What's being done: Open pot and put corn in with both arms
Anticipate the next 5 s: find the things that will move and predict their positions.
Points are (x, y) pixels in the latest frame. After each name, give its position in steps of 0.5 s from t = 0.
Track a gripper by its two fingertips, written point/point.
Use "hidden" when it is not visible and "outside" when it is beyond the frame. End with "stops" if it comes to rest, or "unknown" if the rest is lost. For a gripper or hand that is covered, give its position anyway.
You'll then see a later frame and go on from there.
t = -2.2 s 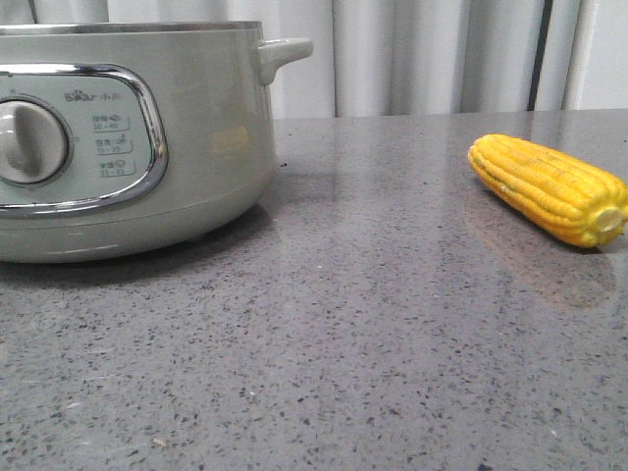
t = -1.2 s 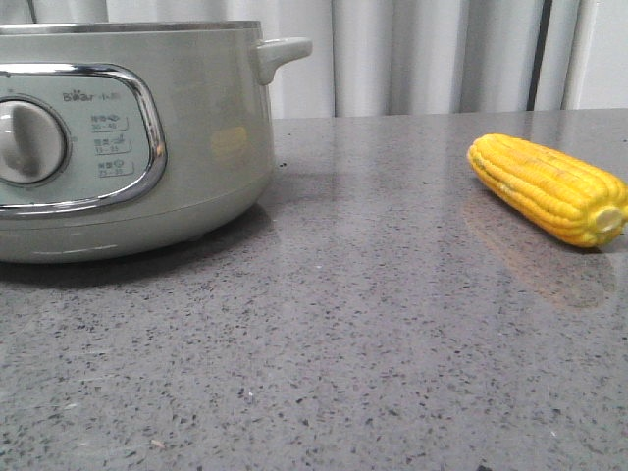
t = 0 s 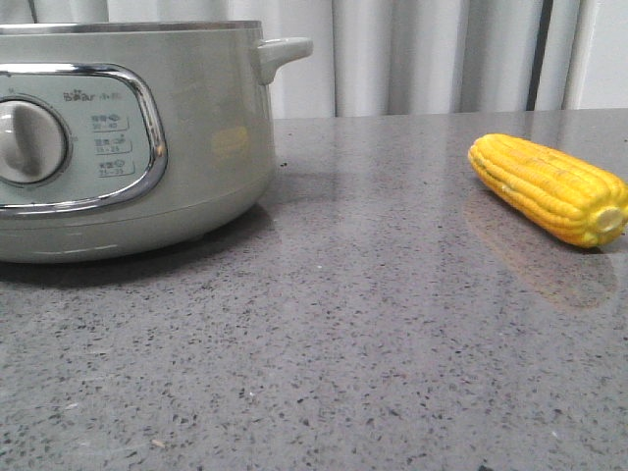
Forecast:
yellow corn cob: (549, 189) (549, 189) (547, 189) (514, 121) hidden (143, 14) hidden hidden hidden hidden hidden
right gripper: outside outside (525, 185)/(610, 181) (504, 124)/(577, 117) outside (111, 21)/(194, 27) outside outside outside outside outside

